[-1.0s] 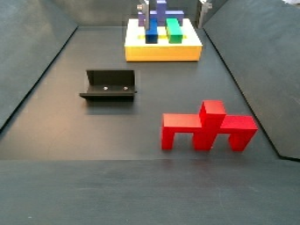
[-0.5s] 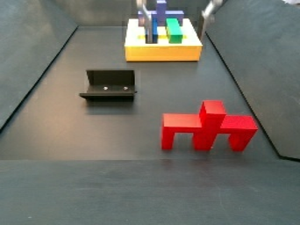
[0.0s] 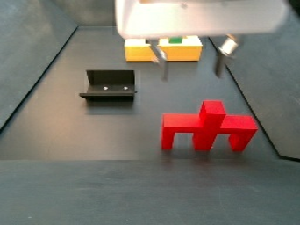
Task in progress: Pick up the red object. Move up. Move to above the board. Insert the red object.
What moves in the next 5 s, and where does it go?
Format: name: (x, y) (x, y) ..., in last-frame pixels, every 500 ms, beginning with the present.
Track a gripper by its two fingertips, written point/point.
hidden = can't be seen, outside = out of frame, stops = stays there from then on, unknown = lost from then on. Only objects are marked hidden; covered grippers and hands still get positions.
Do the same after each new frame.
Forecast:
red three-legged block: (209, 126) (209, 126) (209, 126) (209, 126) (209, 126) (214, 126) (216, 125) (216, 124) (221, 107) (242, 42) (231, 9)
gripper: (162, 75)/(212, 72) (188, 98)/(241, 94) (191, 111)/(241, 107) (191, 112)/(241, 111) (190, 116)/(238, 115) (205, 115)/(227, 115) (204, 115)/(226, 114) (204, 113)/(226, 113) (209, 93)/(233, 93) (235, 13)/(269, 12) outside

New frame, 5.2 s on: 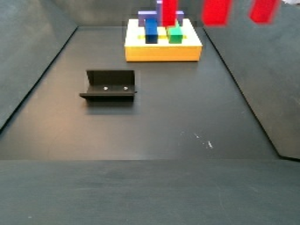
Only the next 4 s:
red three-legged block: (218, 5) hidden hidden hidden hidden (164, 5) (163, 10) (163, 14) (163, 19)
gripper: outside outside outside outside outside outside outside (157, 2)/(170, 2) (156, 7)/(169, 7)

